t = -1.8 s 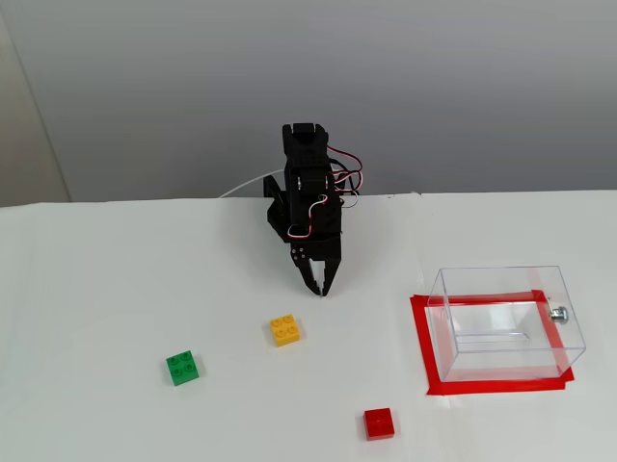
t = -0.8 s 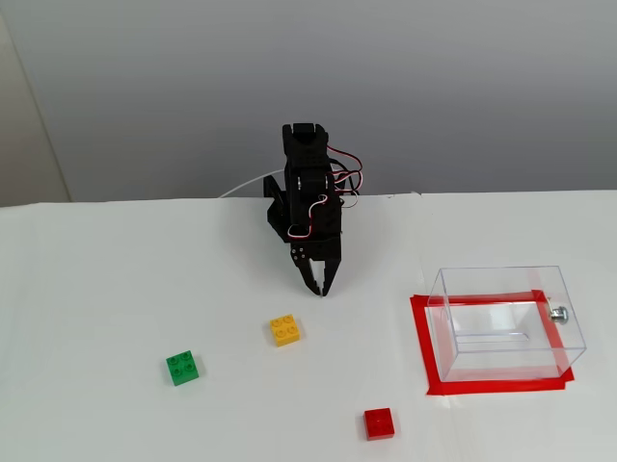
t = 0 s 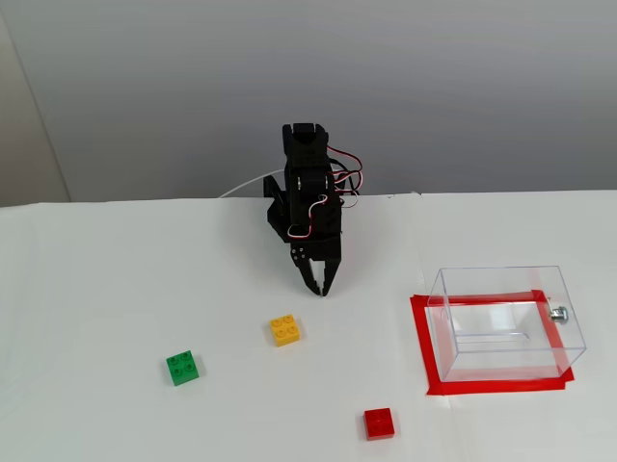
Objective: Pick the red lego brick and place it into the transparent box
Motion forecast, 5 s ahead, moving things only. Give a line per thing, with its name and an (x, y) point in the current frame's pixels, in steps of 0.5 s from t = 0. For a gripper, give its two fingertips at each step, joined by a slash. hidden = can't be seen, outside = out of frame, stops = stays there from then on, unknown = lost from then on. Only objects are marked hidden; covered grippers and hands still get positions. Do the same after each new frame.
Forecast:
gripper: (318, 312)/(318, 312) (325, 316)/(325, 316) (349, 333)/(349, 333) (354, 359)/(354, 359) (382, 383)/(381, 383) (390, 400)/(365, 406) (397, 413)/(349, 426) (407, 420)/(362, 435) (408, 433)/(363, 448) (399, 437)/(352, 450) (394, 434)/(348, 447)

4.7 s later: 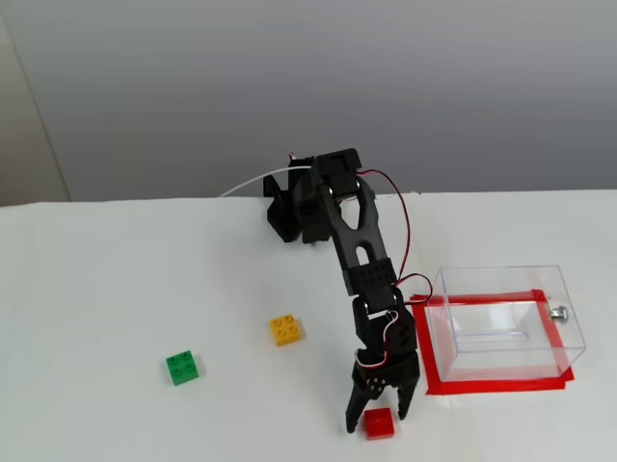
red lego brick: (379, 424) (380, 423) (385, 422) (386, 414) (379, 384) (377, 355) (408, 343) (471, 313) (488, 306) (504, 298) (511, 295)
gripper: (396, 434)/(350, 448) (394, 434)/(348, 447) (394, 435)/(374, 441) (396, 432)/(375, 437) (389, 400)/(366, 404) (388, 378)/(365, 383) (422, 370)/(398, 377) (483, 335)/(466, 347) (507, 315)/(496, 329) (508, 308)/(499, 323) (508, 308)/(499, 322)

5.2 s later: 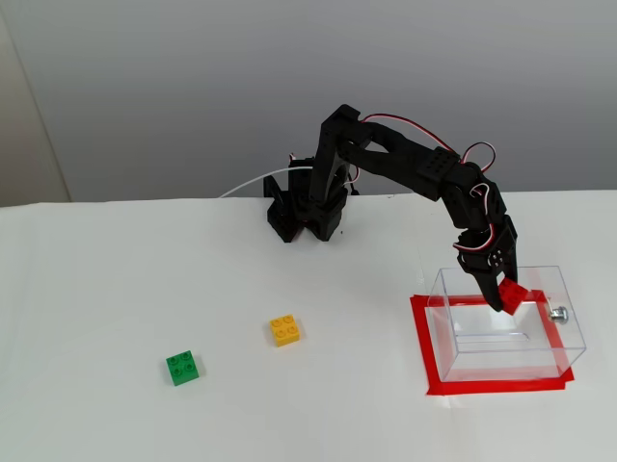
red lego brick: (511, 295) (482, 318) stops
gripper: (508, 308)/(499, 324) (508, 307)/(492, 334) (508, 309)/(502, 318) (479, 301)/(479, 301) (422, 282)/(422, 282) (356, 260)/(356, 260) (336, 244)/(336, 244) (335, 238)/(335, 238) (324, 262)/(324, 262) (322, 327)/(321, 327) (319, 346)/(319, 346)

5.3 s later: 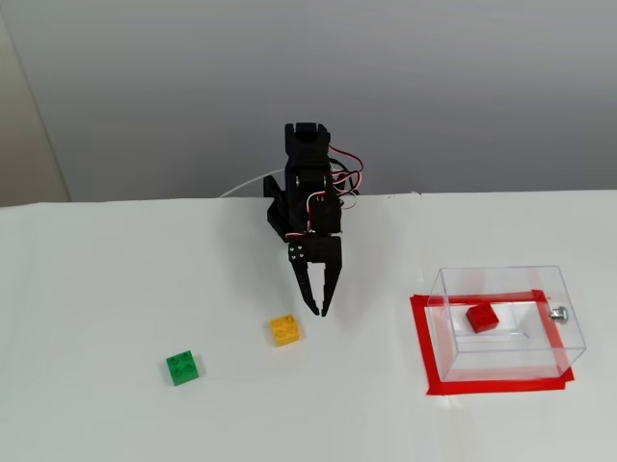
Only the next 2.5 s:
gripper: (318, 341)/(318, 341) (315, 322)/(315, 322) (315, 312)/(315, 312) stops

